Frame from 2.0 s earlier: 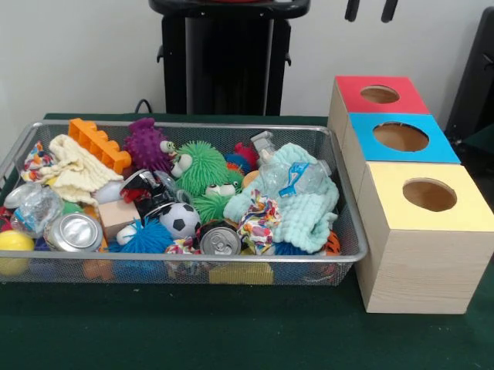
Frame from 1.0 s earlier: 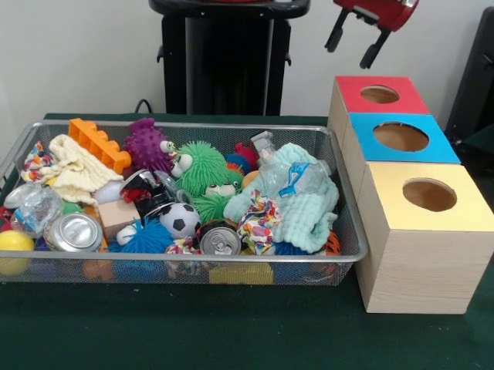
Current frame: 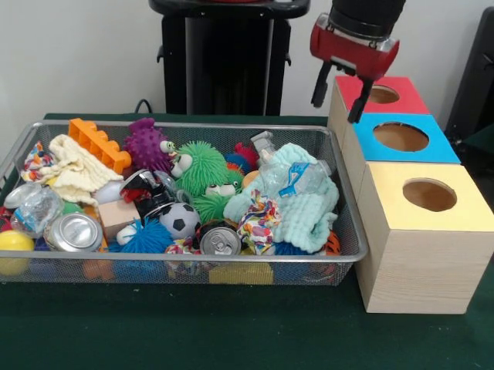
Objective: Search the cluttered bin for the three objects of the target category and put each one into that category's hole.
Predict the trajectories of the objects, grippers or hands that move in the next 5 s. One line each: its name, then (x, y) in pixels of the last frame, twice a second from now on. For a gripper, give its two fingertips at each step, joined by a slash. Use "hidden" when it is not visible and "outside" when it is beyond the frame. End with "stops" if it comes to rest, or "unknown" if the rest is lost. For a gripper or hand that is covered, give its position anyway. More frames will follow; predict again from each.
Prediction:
clear plastic bottle with blue label: (294, 178) (294, 178) (294, 178) (294, 178) (294, 178) (294, 178) (294, 178) (294, 178) (284, 179) stops
gripper: (342, 119)/(315, 107) (348, 169)/(318, 161) (355, 179)/(326, 171) (363, 140)/(335, 131) (356, 123)/(330, 114) (274, 144)/(254, 132) (291, 155)/(270, 144) (333, 176)/(310, 167) (319, 195)/(298, 185) (324, 198)/(302, 188) (325, 196)/(303, 186)

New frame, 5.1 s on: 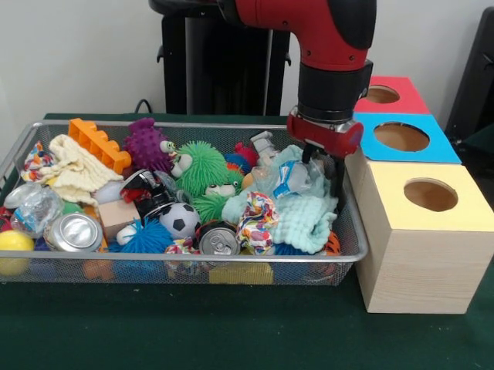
gripper: (325, 195)/(303, 186) (337, 180)/(315, 171) (335, 161)/(314, 152) (326, 147)/(305, 136) (317, 140)/(297, 128) (320, 127)/(302, 116) (319, 117)/(306, 105) (292, 119)/(285, 106) (292, 126)/(287, 114) (320, 136)/(315, 122) (318, 150)/(315, 137)

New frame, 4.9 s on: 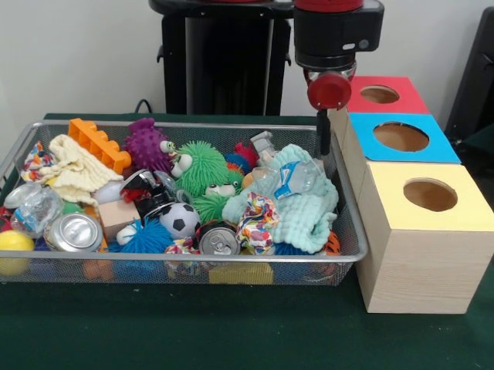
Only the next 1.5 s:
gripper: (321, 148)/(317, 135) (291, 162)/(291, 148) (257, 171)/(259, 156) (264, 195)/(263, 179)

